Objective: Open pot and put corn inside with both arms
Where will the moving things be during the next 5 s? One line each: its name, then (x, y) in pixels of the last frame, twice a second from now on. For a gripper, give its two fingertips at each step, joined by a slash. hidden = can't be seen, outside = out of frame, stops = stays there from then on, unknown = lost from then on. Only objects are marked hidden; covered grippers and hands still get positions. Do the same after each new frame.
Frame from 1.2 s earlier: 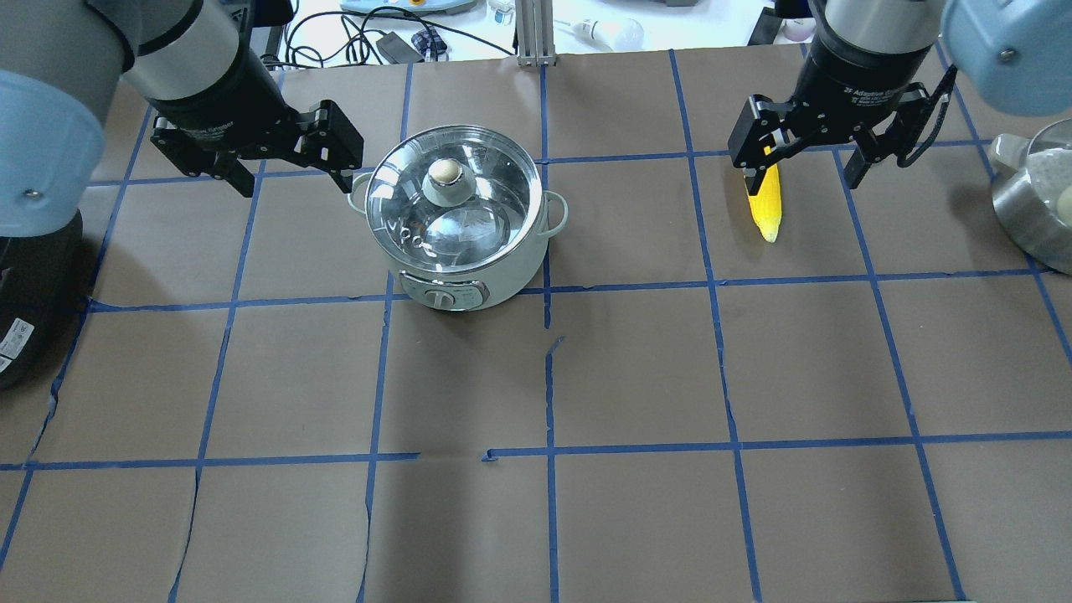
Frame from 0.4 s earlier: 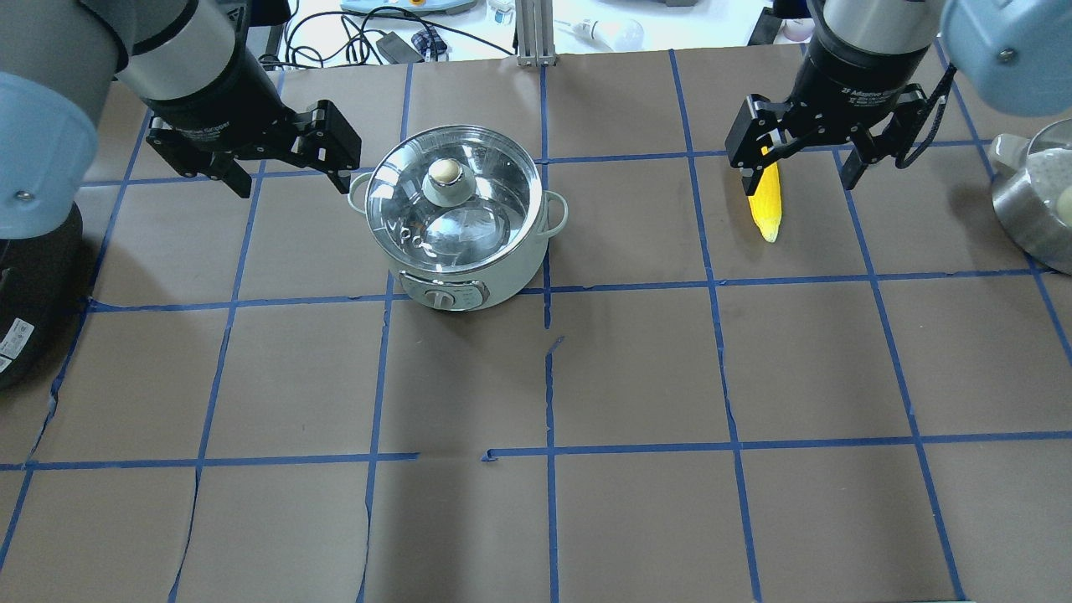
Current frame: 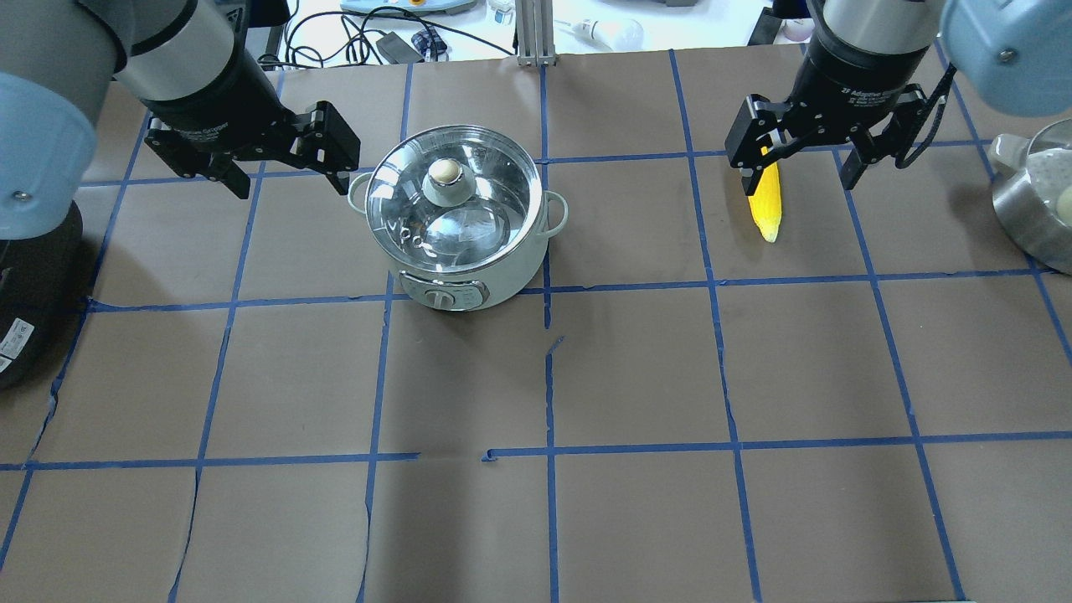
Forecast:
robot's left gripper: (252, 191)/(343, 187) (252, 191)/(343, 187) (252, 191)/(342, 187) (250, 195)/(340, 192) (251, 195)/(341, 191) (252, 193)/(342, 189) (278, 175)/(361, 168) (352, 142)/(426, 136) (411, 146)/(477, 145) (411, 166)/(473, 166) (425, 172)/(461, 172)
robot's right gripper: (750, 189)/(840, 184) (750, 189)/(840, 184) (750, 189)/(840, 184) (750, 189)/(840, 184) (752, 186)/(841, 181) (765, 143)/(848, 143) (755, 157)/(822, 162) (737, 175)/(797, 179) (734, 183)/(790, 187) (734, 191)/(789, 195) (747, 194)/(774, 195)

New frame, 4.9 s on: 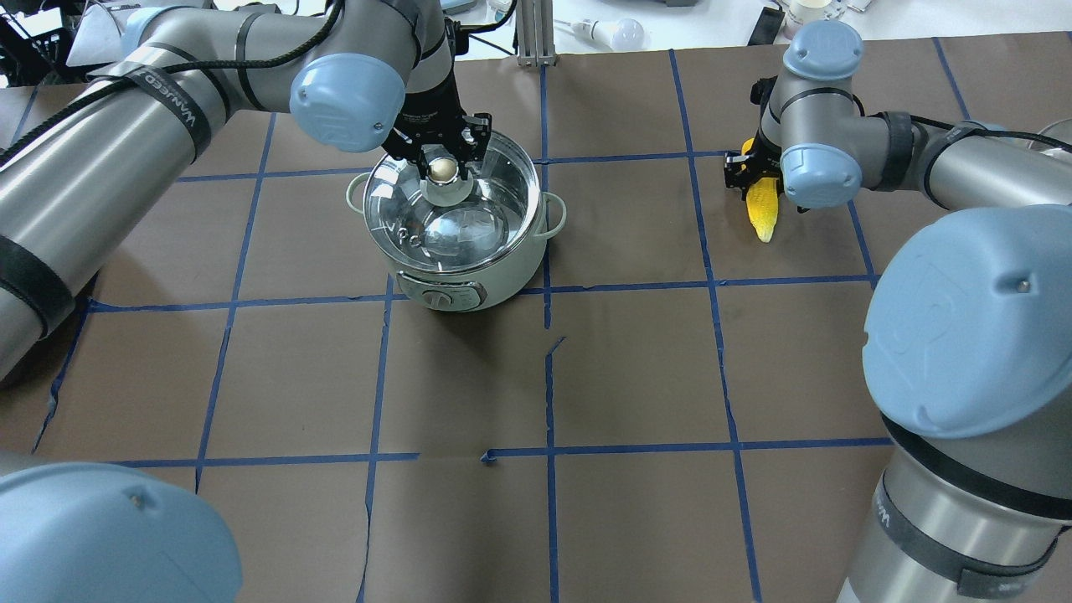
glass pot lid: (451, 198) (405, 170) (340, 157) (256, 195) (224, 248) (228, 262) (233, 273) (238, 283) stops
yellow corn cob: (760, 188) (743, 161) (694, 135) (569, 136) (461, 172) (452, 188) (448, 203) (444, 218) stops
robot's left gripper: (422, 173)/(465, 173) (412, 150)/(447, 148) (305, 123)/(343, 122) (219, 170)/(255, 171) (198, 224)/(229, 227) (201, 249)/(231, 253) (212, 263)/(241, 268) (188, 245)/(242, 253) (177, 186)/(240, 198) (206, 137)/(285, 145) (265, 152)/(350, 166)
robot's right gripper: (743, 193)/(779, 196) (749, 175)/(775, 177) (683, 137)/(709, 137) (543, 126)/(565, 124) (454, 166)/(474, 162) (444, 176)/(471, 171) (426, 174)/(488, 161) (457, 158)/(524, 145) (589, 129)/(668, 124) (701, 157)/(788, 152) (750, 189)/(845, 184)

